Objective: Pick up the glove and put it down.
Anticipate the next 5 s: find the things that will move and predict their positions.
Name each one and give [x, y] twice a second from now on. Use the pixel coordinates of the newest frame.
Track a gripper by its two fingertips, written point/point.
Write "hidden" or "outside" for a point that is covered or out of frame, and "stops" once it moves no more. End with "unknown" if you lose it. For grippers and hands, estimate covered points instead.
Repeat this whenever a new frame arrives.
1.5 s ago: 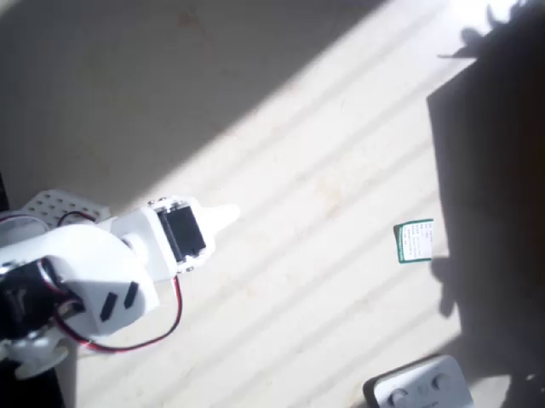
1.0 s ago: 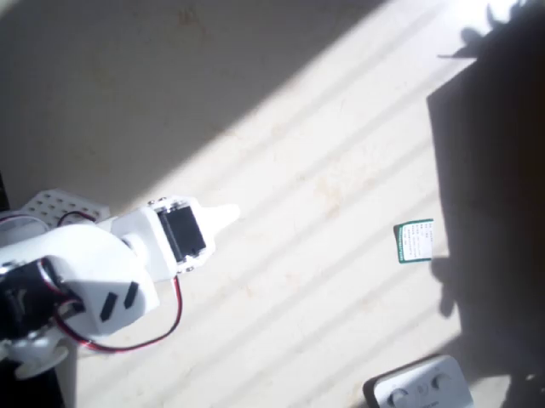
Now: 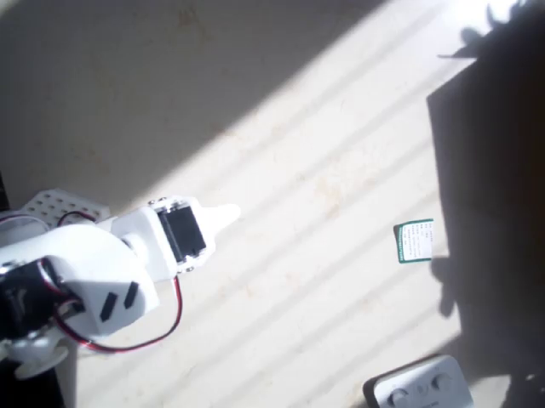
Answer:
gripper: [232, 214]/[232, 214] [239, 215]/[239, 215] [269, 212]/[269, 212] [388, 97]/[388, 97] outside outside outside outside outside outside outside

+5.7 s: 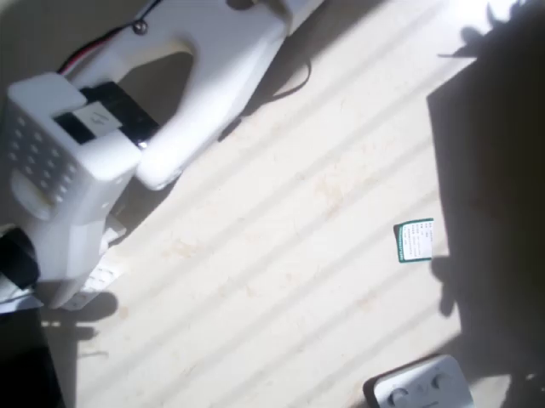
beige fabric glove: hidden hidden hidden [508, 151] [504, 264] [466, 250] [470, 247] [474, 243] [477, 241] [487, 251] [504, 269]
gripper: outside outside [505, 48]/[510, 45] [515, 248]/[520, 248] [487, 312]/[491, 312] [444, 293]/[447, 293] [426, 286]/[429, 286] [425, 286]/[432, 286] [416, 284]/[465, 282] [452, 294]/[514, 292] [450, 240]/[513, 227]

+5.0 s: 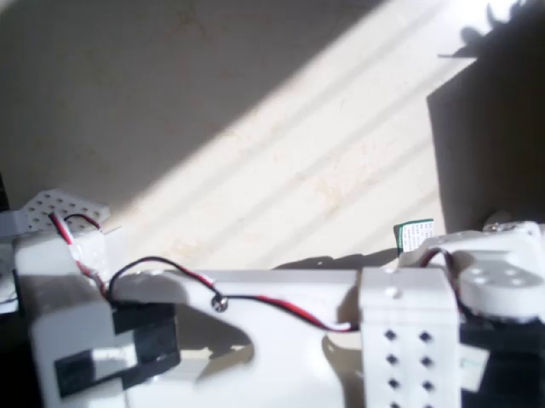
beige fabric glove: [504, 269] hidden [499, 281] stops
gripper: [450, 240]/[513, 227] [437, 189]/[497, 167] [421, 169]/[474, 144] [427, 167]/[437, 162] [428, 166]/[428, 166] [432, 165]/[433, 165] [422, 177]/[422, 177] [331, 200]/[331, 200] [265, 214]/[265, 214] [247, 217]/[247, 217] [248, 216]/[248, 216]

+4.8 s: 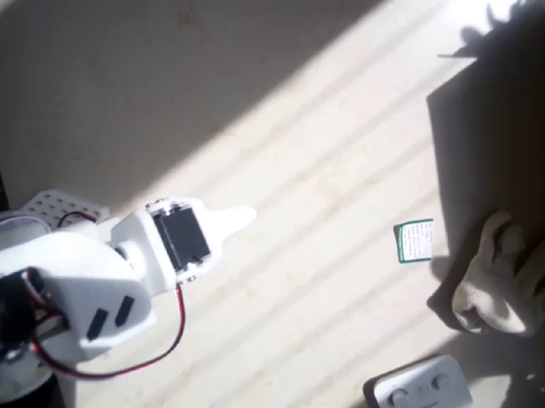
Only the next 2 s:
gripper: [248, 217]/[248, 217] [246, 215]/[246, 215] [228, 218]/[229, 218] stops

